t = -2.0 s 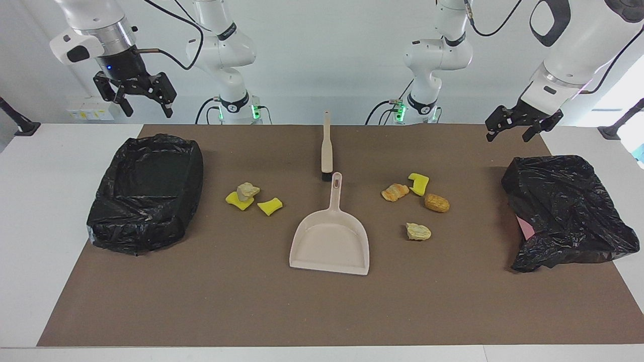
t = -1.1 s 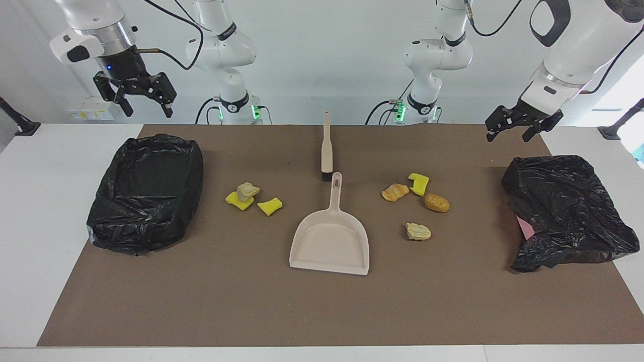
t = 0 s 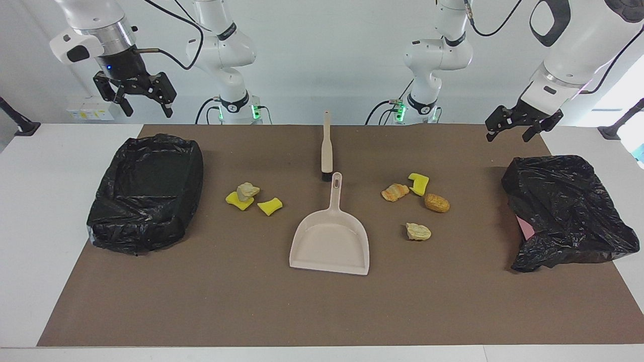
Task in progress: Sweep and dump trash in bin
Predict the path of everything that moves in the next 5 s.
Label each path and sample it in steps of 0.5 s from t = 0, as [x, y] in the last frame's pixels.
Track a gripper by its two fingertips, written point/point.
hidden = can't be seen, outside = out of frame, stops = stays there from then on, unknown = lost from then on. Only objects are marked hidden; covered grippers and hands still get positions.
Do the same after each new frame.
beige hand brush: [327, 150] [327, 150] [327, 150] [327, 150] [327, 150] [327, 150] [327, 150] [328, 152] [346, 151] [384, 165] [402, 173]
robot's left gripper: [492, 138]/[525, 138] [482, 136]/[516, 137] [432, 140]/[463, 145] [369, 138]/[397, 140] [328, 131]/[353, 132] [321, 131]/[344, 132] [320, 131]/[342, 132] [326, 135]/[332, 135] [344, 132]/[351, 131] [377, 147]/[384, 145] [414, 159]/[421, 158]
robot's right gripper: [132, 114]/[168, 115] [132, 114]/[169, 116] [132, 114]/[169, 116] [132, 114]/[169, 116] [132, 114]/[169, 116] [132, 114]/[169, 116] [132, 115]/[169, 116] [132, 115]/[169, 116] [136, 116]/[173, 117] [182, 130]/[219, 130] [266, 173]/[298, 176]

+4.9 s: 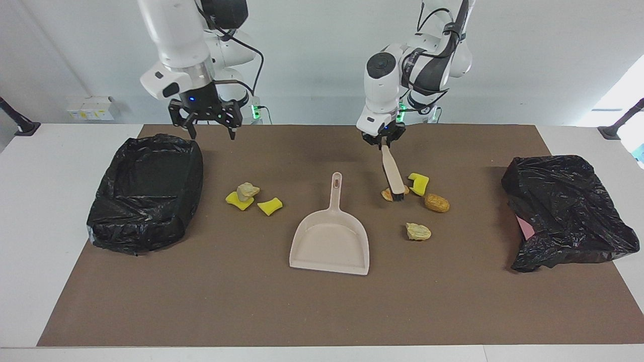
beige hand brush: [391, 169] [447, 188] [460, 192] [456, 189] [451, 186] [443, 183] [432, 181] [413, 178] [379, 172] [357, 170] [382, 184]
beige dustpan: [330, 234] [330, 234] [330, 234] [330, 234] [342, 240] [334, 212] [336, 188] stops
small orange croissant: [395, 192] [395, 192] [395, 192] [395, 192] [395, 192] [395, 192] [394, 192] [377, 189] [346, 186] [331, 185] [330, 186]
yellow sponge piece: [419, 183] [419, 183] [419, 183] [419, 183] [419, 183] [418, 181] [413, 180] [395, 178] [362, 168] [341, 169] [347, 174]
brown bread roll: [437, 203] [437, 203] [437, 203] [437, 203] [434, 202] [427, 201] [418, 199] [398, 196] [363, 187] [346, 189] [346, 191]
robot's left gripper: [408, 158]/[416, 157] [437, 165]/[445, 164] [450, 168]/[457, 168] [444, 166]/[452, 166] [441, 164]/[448, 163] [435, 163]/[442, 163] [423, 162]/[430, 161] [409, 160]/[416, 159] [376, 152]/[383, 153] [349, 149]/[356, 150] [377, 163]/[384, 164]
robot's right gripper: [251, 167]/[284, 169] [305, 188]/[334, 190] [320, 192]/[348, 192] [331, 193]/[343, 194] [316, 200]/[325, 196] [290, 188]/[294, 181] [292, 183]/[292, 176] [301, 179]/[301, 172] stops

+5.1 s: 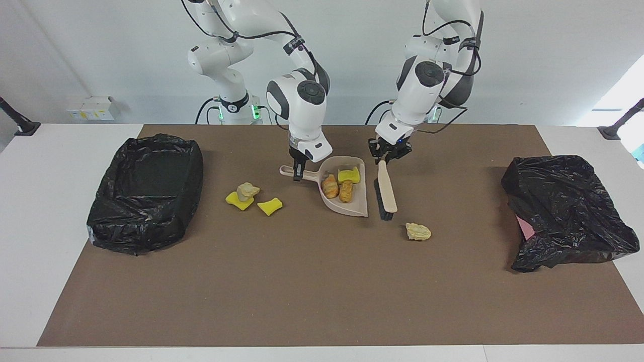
beige hand brush: [384, 186] [412, 203] [444, 222] [401, 209] [361, 176] [390, 182] [396, 178] [372, 162] [356, 156] [352, 156] [350, 154]
beige dustpan: [335, 184] [335, 186] [343, 191] [344, 192] [343, 193] [333, 195] [295, 193] [235, 183] [154, 173] [134, 167] [122, 158]
small orange croissant: [330, 186] [330, 187] [337, 190] [338, 190] [335, 187] [327, 190] [289, 188] [230, 176] [151, 165] [131, 161] [153, 161]
yellow sponge piece: [348, 175] [349, 177] [357, 182] [358, 183] [350, 179] [348, 182] [313, 180] [256, 169] [177, 161] [157, 156] [168, 150]
brown bread roll: [346, 191] [346, 192] [351, 197] [353, 198] [347, 194] [342, 198] [304, 197] [244, 185] [165, 176] [149, 171] [174, 165]
pale and orange pastry: [418, 231] [418, 231] [415, 231] [383, 224] [356, 210] [345, 214] [305, 215] [244, 205] [163, 195] [149, 189] [164, 186]
robot's left gripper: [382, 165]/[389, 166] [436, 191]/[444, 192] [429, 195]/[436, 197] [389, 167]/[396, 170] [366, 152]/[373, 154] [396, 162]/[403, 162] [397, 156]/[404, 156] [360, 139]/[367, 139] [345, 139]/[351, 139] [344, 148]/[366, 144] [387, 165]/[412, 160]
robot's right gripper: [297, 180]/[298, 173] [300, 180]/[301, 172] [305, 180]/[307, 173] [305, 181]/[307, 173] [304, 181]/[307, 173] [300, 182]/[303, 175] [258, 179]/[262, 171] [183, 162]/[189, 154] [97, 150]/[104, 143] [74, 145]/[78, 136] [66, 142]/[69, 133]

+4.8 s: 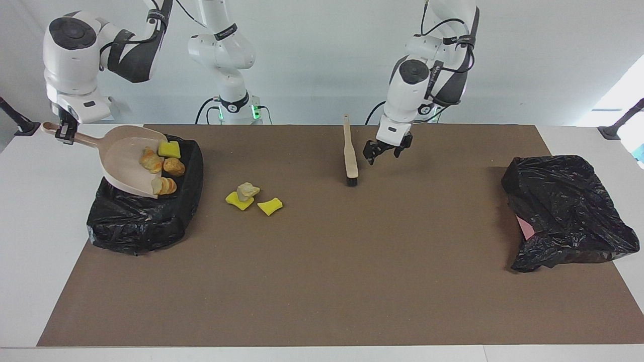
beige dustpan: [124, 159] [119, 157] [114, 154] [131, 135] [234, 153] [289, 182] [350, 238] [359, 243] [366, 246] stops
small orange croissant: [151, 160] [158, 162] [164, 164] stops
brown bread roll: [173, 167] [177, 162] stops
robot's left gripper: [370, 163]/[393, 156] [432, 172]/[460, 169] [474, 175]/[505, 175] [504, 161]/[535, 161] [507, 147]/[540, 148] [505, 144]/[537, 143] [500, 142]/[532, 142] [498, 142]/[530, 142] [491, 144]/[523, 145] [461, 163]/[493, 164] [419, 182]/[449, 182]
robot's right gripper: [68, 143]/[71, 134] [64, 143]/[66, 133] [52, 113]/[55, 104] [111, 101]/[117, 93] [216, 122]/[225, 117] [289, 153]/[299, 150] [337, 196]/[347, 195] [350, 204]/[359, 202] [343, 196]/[371, 192] [341, 148]/[368, 142] [335, 134]/[358, 128]

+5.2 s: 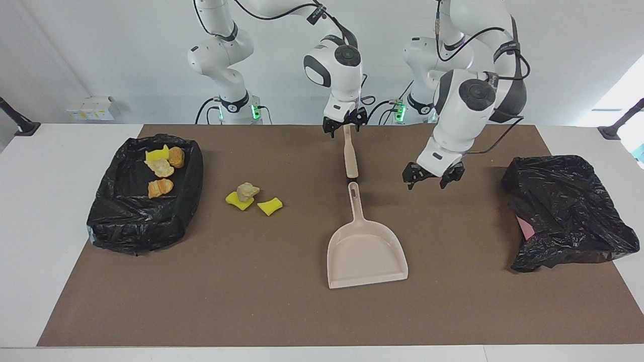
beige hand brush: [350, 154] [350, 154] [350, 154] [351, 154] [311, 158] [255, 179] [225, 184] [226, 185] [245, 184] [265, 183] [298, 174]
beige dustpan: [366, 246] [366, 246] [366, 246] [366, 246] [379, 252] [409, 249] [395, 233] [365, 203] [357, 198] [348, 193] [342, 192]
pale and orange pastry: [248, 191] [248, 191] [248, 191] [248, 191] [248, 191] [248, 191] [248, 190] [248, 191] [265, 188] [283, 186] [320, 175]
yellow sponge piece: [238, 201] [238, 201] [238, 201] [238, 201] [238, 201] [239, 201] [241, 201] [242, 201] [261, 198] [281, 195] [316, 186]
yellow sponge piece: [270, 206] [270, 206] [270, 206] [270, 206] [270, 206] [270, 206] [270, 206] [270, 206] [280, 208] [290, 210] [315, 209]
robot's left gripper: [401, 192]/[431, 190] [366, 200]/[394, 197] [347, 208]/[374, 203] [350, 209]/[362, 207] [360, 212]/[369, 211] [406, 203]/[416, 204] [419, 192]/[427, 197] [401, 177]/[406, 184] [385, 173]/[388, 180] [376, 170]/[380, 177] [370, 172]/[373, 179]
robot's right gripper: [333, 137]/[356, 132] [338, 138]/[356, 133] [340, 137]/[355, 133] [345, 137]/[351, 135] [310, 133]/[317, 132] [256, 153]/[264, 153] [223, 157]/[231, 157] [219, 159]/[227, 159] [244, 162]/[251, 161] [273, 159]/[280, 158] [301, 152]/[308, 150]

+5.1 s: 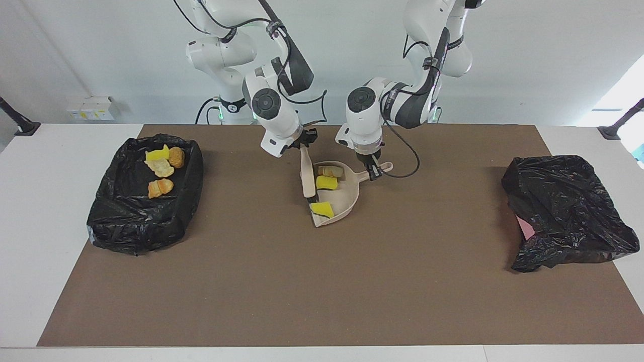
beige hand brush: [307, 171] [282, 164] [302, 150] [318, 147] stops
beige dustpan: [340, 192] [352, 202] [389, 216] [417, 220] [470, 209] [563, 187] [584, 189] [604, 193] [615, 182] [611, 180] [595, 176]
pale and orange pastry: [330, 172] [348, 180] [384, 191] [412, 197] [462, 186] [552, 166] [573, 166] [588, 169] [550, 175] [527, 171] [528, 175]
yellow sponge piece: [326, 183] [341, 193] [376, 205] [405, 211] [458, 201] [550, 180] [568, 182] [584, 187] [570, 194] [562, 190] [562, 191]
yellow sponge piece: [322, 209] [341, 222] [377, 236] [405, 241] [460, 230] [556, 205] [579, 207] [598, 212] [586, 217] [587, 222] [586, 225]
robot's left gripper: [370, 173]/[373, 180] [387, 183]/[391, 189] [429, 198]/[434, 206] [482, 202]/[487, 211] [541, 185]/[546, 194] [614, 170]/[621, 178] outside outside outside outside [625, 128]/[637, 135]
robot's right gripper: [301, 148]/[308, 146] [271, 140]/[278, 139] [295, 126]/[303, 126] [313, 130]/[319, 130] [310, 133]/[323, 132] [302, 142]/[327, 141] [280, 157]/[308, 156] [268, 163]/[296, 163] [243, 164]/[274, 165] [232, 164]/[264, 164] [177, 156]/[212, 156]

